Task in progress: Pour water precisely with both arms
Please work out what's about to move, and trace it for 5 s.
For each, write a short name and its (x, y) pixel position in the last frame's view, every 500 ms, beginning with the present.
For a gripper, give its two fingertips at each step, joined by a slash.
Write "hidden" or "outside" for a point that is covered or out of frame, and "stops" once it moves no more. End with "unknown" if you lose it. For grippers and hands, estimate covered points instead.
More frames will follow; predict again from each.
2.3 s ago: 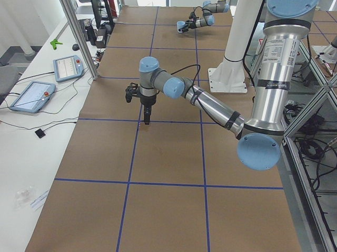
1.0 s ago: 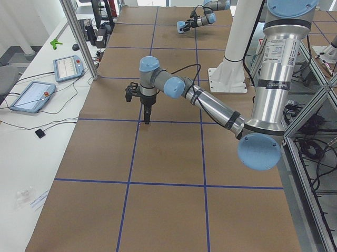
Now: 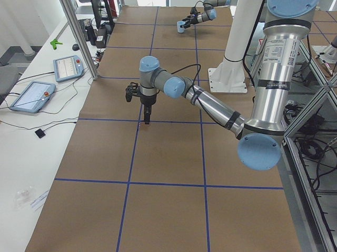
robot's left gripper: (147, 124)/(148, 111) (147, 124)/(149, 112) (147, 123)/(149, 111) (145, 118)/(146, 105) (149, 96)/(148, 84) (156, 75)/(154, 65) (154, 77)/(151, 67) (154, 82)/(152, 73) (158, 83)/(156, 74) (159, 83)/(158, 77) (159, 82)/(159, 80)
robot's right gripper: (181, 26)/(183, 20) (181, 25)/(183, 19) (181, 23)/(183, 18) (178, 18)/(181, 12) (174, 16)/(177, 9) (169, 13)/(172, 5) (164, 10)/(166, 2) (158, 9)/(159, 1) (155, 8)/(155, 1) (155, 8)/(155, 2) (156, 9)/(156, 4)

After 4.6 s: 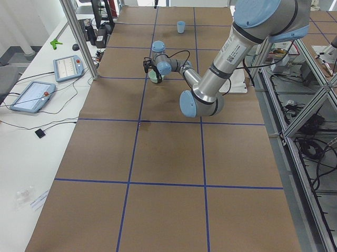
pale green bowl: (156, 76) (150, 71) (144, 69) (141, 94) (152, 123) (161, 131) (170, 137) (174, 137) (178, 138) stops
robot's left gripper: (159, 83)/(158, 78) (158, 80)/(158, 80) (147, 74)/(147, 74) (142, 98)/(142, 98) (153, 128)/(153, 128) (163, 146)/(163, 145) (170, 144)/(170, 144) (176, 144)/(176, 144) (179, 144)/(179, 144) (180, 145)/(180, 144) (180, 148)/(180, 143)
robot's right gripper: (156, 8)/(156, 3) (156, 9)/(156, 4) (158, 8)/(159, 4) (161, 8)/(162, 4) stops

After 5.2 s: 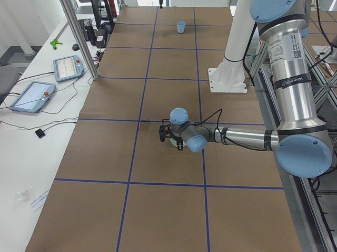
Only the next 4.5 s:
robot's left gripper: (180, 147)/(180, 142) (177, 149)/(176, 135) (159, 143)/(162, 130) (138, 152)/(143, 137) (131, 167)/(136, 150) (136, 176)/(140, 158) (136, 182)/(141, 164) (137, 183)/(141, 165) (137, 182)/(141, 164) (137, 180)/(142, 162)
robot's right gripper: (162, 8)/(163, 3) (162, 8)/(163, 4) (161, 8)/(162, 4) (160, 7)/(160, 2) (163, 8)/(163, 3) (165, 8)/(166, 4) (164, 5)/(166, 0) (169, 6)/(170, 2) stops

